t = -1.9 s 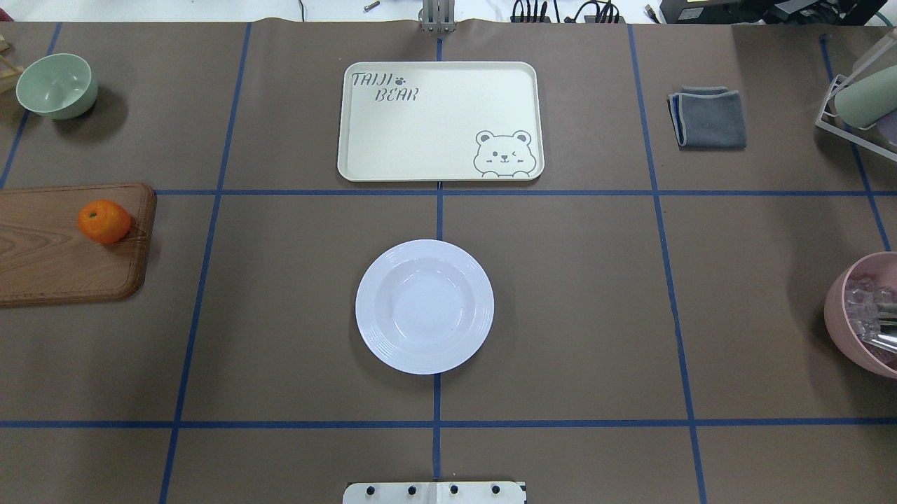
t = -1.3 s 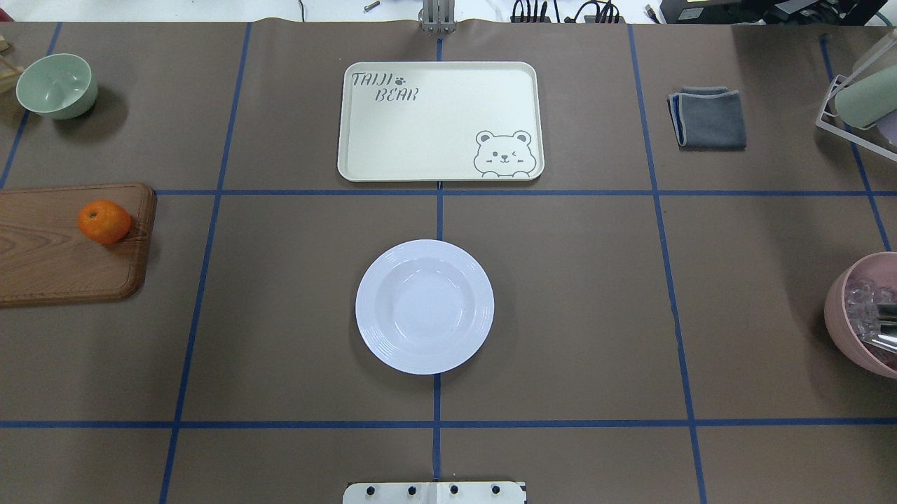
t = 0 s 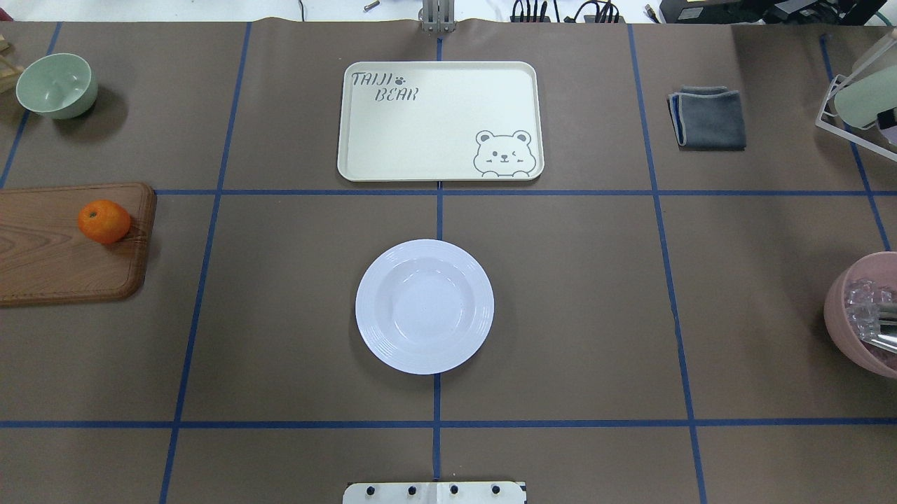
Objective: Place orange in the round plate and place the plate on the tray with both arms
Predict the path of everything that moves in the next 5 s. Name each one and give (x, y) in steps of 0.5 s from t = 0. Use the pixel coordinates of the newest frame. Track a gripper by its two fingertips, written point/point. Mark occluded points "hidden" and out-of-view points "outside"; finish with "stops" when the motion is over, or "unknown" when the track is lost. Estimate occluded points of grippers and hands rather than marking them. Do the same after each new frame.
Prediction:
orange: (104, 221) (104, 221) (104, 222) (109, 220) (118, 214) (126, 208) (215, 234) (317, 265) (419, 295) stops
robot's left gripper: outside/(13, 157) (37, 183)/(84, 196) (75, 206)/(120, 220) (90, 217)/(133, 230) (101, 219)/(134, 230) (149, 187)/(184, 193) (262, 186)/(302, 185) (358, 253)/(399, 251) (399, 294)/(439, 293) (397, 295)/(448, 294) (335, 231)/(390, 233)
robot's right gripper: (835, 131)/(890, 127) (774, 154)/(831, 153) (772, 156)/(828, 155) (772, 156)/(828, 155) (771, 156)/(828, 155) (769, 155)/(826, 154) (764, 149)/(820, 148) (762, 148)/(818, 147) (761, 147)/(816, 146) (756, 145)/(812, 145) (715, 137)/(767, 149)

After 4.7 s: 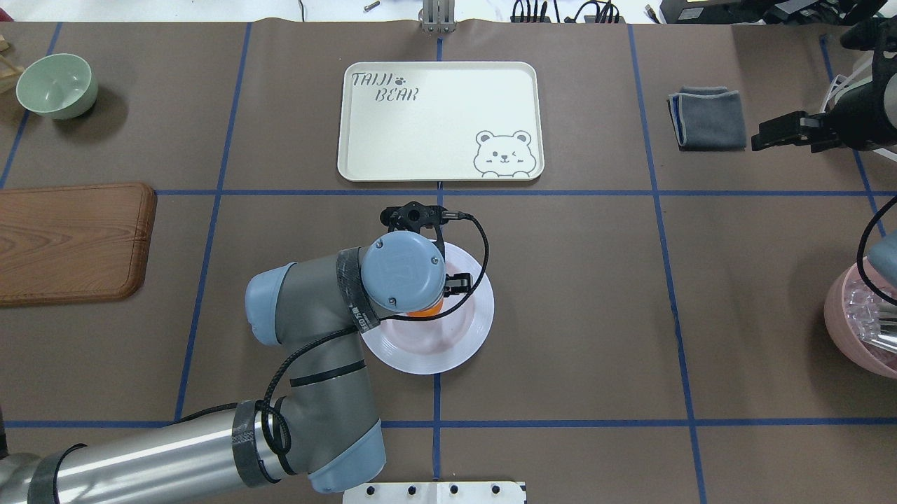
orange: (422, 297) (422, 297) (422, 297) (422, 297) (422, 297) (422, 297) (420, 295) (412, 289) (399, 273) (387, 224) (388, 183)
round white plate: (425, 307) (425, 307) (425, 307) (425, 307) (425, 307) (425, 307) (423, 305) (417, 298) (413, 286) (402, 239) (403, 198)
robot's left gripper: (390, 278)/(444, 277) (270, 190)/(325, 195) (98, 101)/(159, 121) outside outside outside outside outside outside outside outside
robot's right gripper: (743, 139)/(798, 143) (690, 139)/(738, 158) (607, 177)/(648, 209) (538, 255)/(576, 285) (492, 325)/(525, 354) (462, 344)/(494, 373) (451, 327)/(476, 349) (456, 323)/(464, 330) (453, 300)/(456, 303) (446, 257)/(447, 260) (446, 185)/(447, 188)

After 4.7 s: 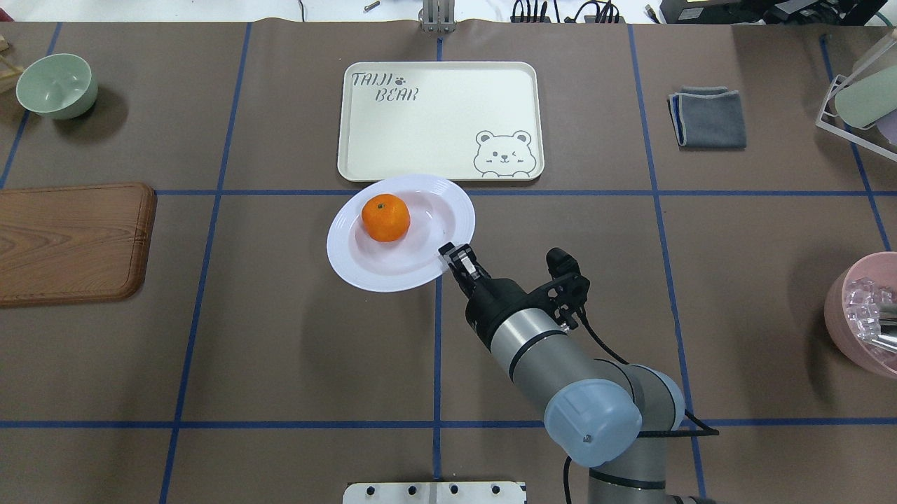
orange: (385, 217) (394, 155) (425, 77) (426, 83) stops
round white plate: (401, 232) (407, 169) (429, 88) (429, 95) stops
robot's right gripper: (446, 229)/(447, 231) (446, 149)/(447, 152) (455, 110)/(456, 112) (455, 113)/(456, 119) (438, 113)/(457, 147) (477, 115)/(520, 141) (629, 82)/(682, 86) (848, 72)/outside outside outside outside

